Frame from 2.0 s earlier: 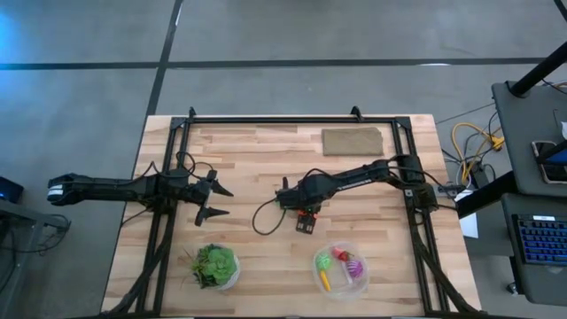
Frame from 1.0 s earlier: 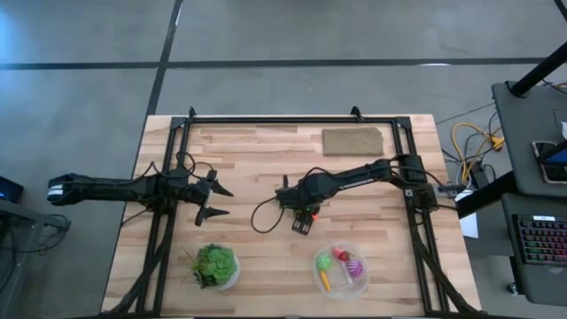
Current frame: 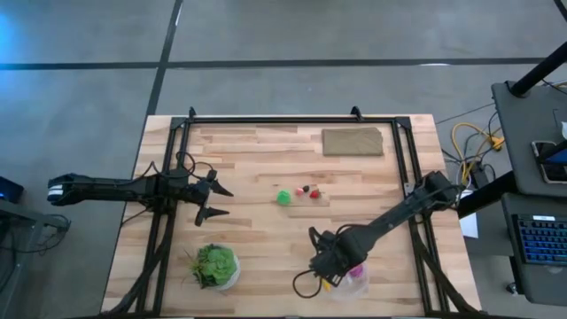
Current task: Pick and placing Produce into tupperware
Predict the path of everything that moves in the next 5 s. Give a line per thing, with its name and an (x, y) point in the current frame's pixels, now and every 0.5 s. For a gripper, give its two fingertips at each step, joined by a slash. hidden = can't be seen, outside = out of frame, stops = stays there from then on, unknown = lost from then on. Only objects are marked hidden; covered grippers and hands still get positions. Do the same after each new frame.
robot's right gripper: (341, 265)/(347, 256) (330, 257)/(341, 242) (320, 213)/(321, 198) (319, 203)/(317, 190) (314, 202)/(311, 190) (315, 200)/(313, 189) (319, 201)/(317, 190) (317, 198)/(316, 192) (323, 208)/(324, 201) (339, 269)/(343, 262) (340, 293)/(346, 283)

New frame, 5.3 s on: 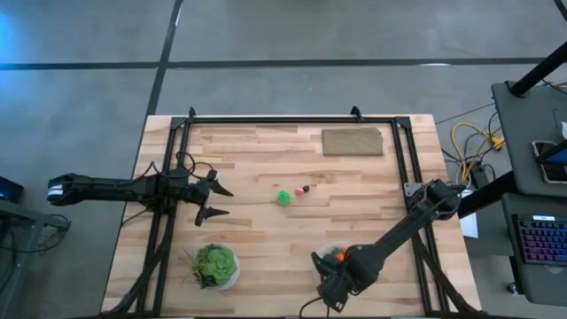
robot's right gripper: (337, 292)/(345, 277) (311, 222)/(315, 210) (306, 203)/(309, 192) (307, 191)/(306, 180) (309, 194)/(307, 184) (306, 194)/(304, 184) (308, 195)/(306, 185) (307, 196)/(305, 185) (305, 193)/(304, 187) (310, 194)/(310, 189) (322, 210)/(323, 204)

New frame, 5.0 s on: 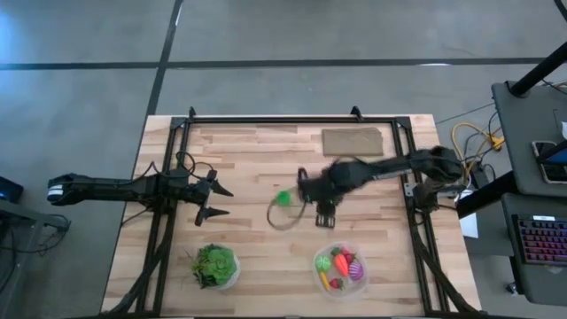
robot's right gripper: (322, 210)/(323, 204) (331, 263)/(334, 258) (330, 279)/(335, 273) (315, 260)/(322, 251) (305, 206)/(308, 196) (303, 194)/(302, 184) (302, 196)/(302, 186) (298, 196)/(298, 186) (299, 194)/(299, 190) (311, 205)/(312, 201) (329, 262)/(331, 258)

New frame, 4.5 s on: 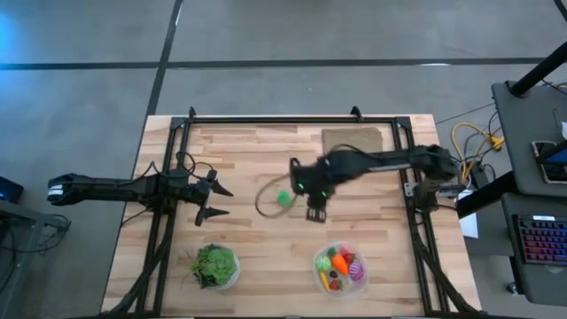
robot's right gripper: (311, 205)/(312, 201) (329, 262)/(331, 258) (344, 284)/(348, 280) (339, 285)/(349, 275) (295, 218)/(303, 206) (288, 203)/(295, 188) (285, 204)/(291, 188) stops

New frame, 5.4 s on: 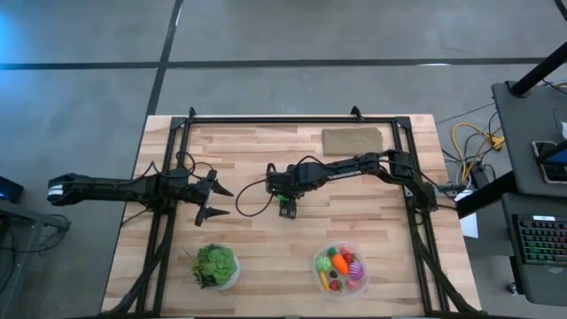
round green toy vegetable: (283, 198) (285, 191) hidden hidden hidden (346, 285) stops
robot's right gripper: (284, 202)/(287, 190) (286, 198)/(288, 185) (323, 238)/(330, 224) (339, 274)/(350, 265) (338, 284)/(353, 272) (311, 239)/(325, 227) (313, 185)/(326, 176) (271, 213)/(274, 198) (326, 178)/(326, 167) (345, 185)/(343, 175) (365, 182)/(362, 171)

